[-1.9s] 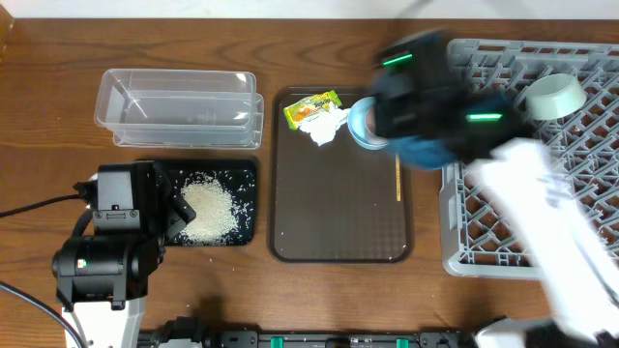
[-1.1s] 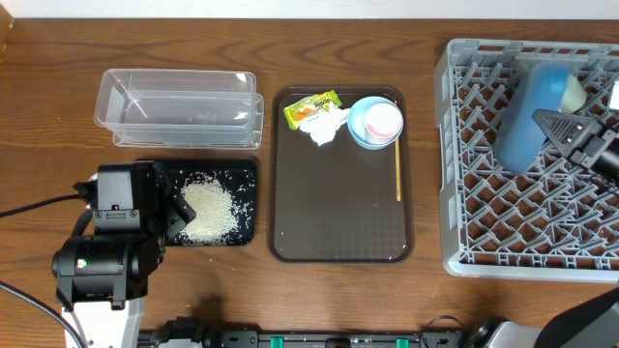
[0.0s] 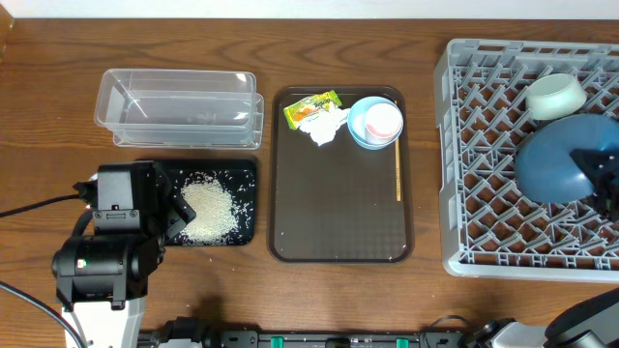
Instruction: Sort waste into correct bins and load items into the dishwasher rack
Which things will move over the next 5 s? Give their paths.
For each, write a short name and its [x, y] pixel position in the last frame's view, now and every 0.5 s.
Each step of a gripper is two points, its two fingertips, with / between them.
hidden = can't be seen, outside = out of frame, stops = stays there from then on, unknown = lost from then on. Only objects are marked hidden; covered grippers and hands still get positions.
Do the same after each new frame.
large dark blue bowl: [569, 159] [568, 170] [562, 190] stops
pink cup: [383, 121] [383, 121] [383, 121] [383, 121] [383, 121] [383, 121] [392, 111] [400, 101] [409, 91] [491, 93] [573, 96]
right gripper: [571, 157]/[574, 150] outside outside [455, 128]/[447, 99] [372, 123]/[375, 102] [368, 124]/[383, 118] [379, 111]/[392, 106] [389, 98]/[400, 93] [399, 85]/[409, 81] outside outside

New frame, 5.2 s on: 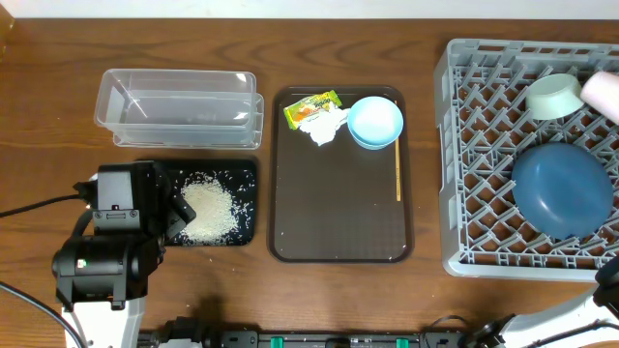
pink cup: [605, 97] [602, 99] [613, 111] [609, 134] [604, 144] stops
small light blue bowl: [374, 123] [374, 123] [374, 123] [374, 123] [374, 123] [374, 123] [374, 123] [377, 121] [469, 108] [574, 94] hidden
right gripper: outside [614, 114]/[617, 106] outside outside [540, 79]/[542, 56] [477, 100]/[485, 81] [373, 134]/[391, 121] [355, 138]/[365, 133] [454, 112]/[460, 106] [568, 83]/[572, 75] outside

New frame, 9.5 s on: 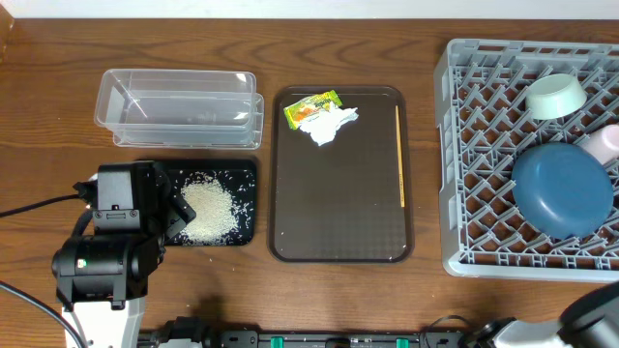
right gripper: outside outside [421, 90]/[448, 77] [371, 116]/[413, 114] [372, 136]/[414, 134] [373, 150]/[410, 149] [373, 149]/[411, 148] [373, 134]/[414, 133] [376, 144]/[410, 143] [382, 147]/[405, 146] [383, 146]/[393, 146]

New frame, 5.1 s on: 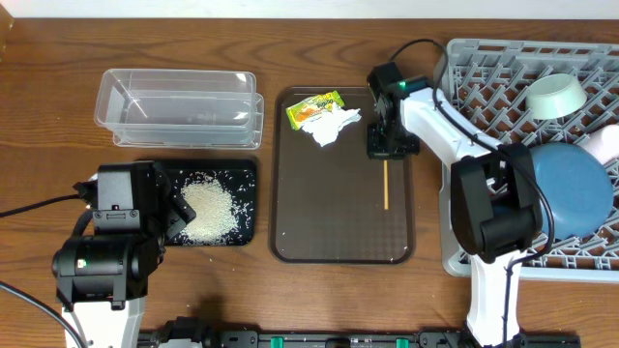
wooden chopstick: [385, 159] [435, 111] [458, 96] [462, 105] [460, 117] stops
left gripper: [184, 220]/[155, 184] [184, 220]/[155, 184] [184, 220]/[155, 184] [184, 220]/[155, 184] [184, 220]/[155, 184] [184, 220]/[155, 184] [184, 220]/[155, 184] [226, 206]/[197, 175] [269, 186]/[240, 163] [299, 164]/[268, 147] [328, 142]/[297, 130]
right gripper: [383, 146]/[390, 146] [432, 94]/[440, 94] [461, 74]/[478, 75] [472, 79]/[502, 81] [465, 92]/[498, 98] [525, 98]/[552, 112] [577, 104]/[599, 123] stops

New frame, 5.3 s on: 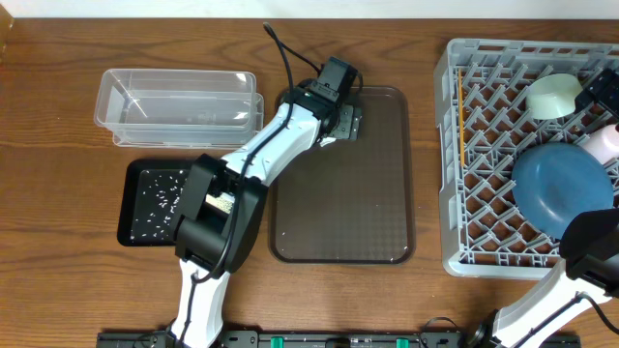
crumpled white napkin: [330, 125] [338, 121] [347, 118] hidden hidden hidden [188, 117] stops
left gripper: [346, 129]/[314, 121] [345, 126]/[324, 120] [344, 124]/[333, 120] [290, 112]/[284, 109] [215, 99]/[207, 93] [216, 106]/[193, 92] [277, 107]/[240, 99] [314, 118]/[286, 103] [327, 124]/[305, 105] [325, 124]/[307, 106] [320, 118]/[312, 111]

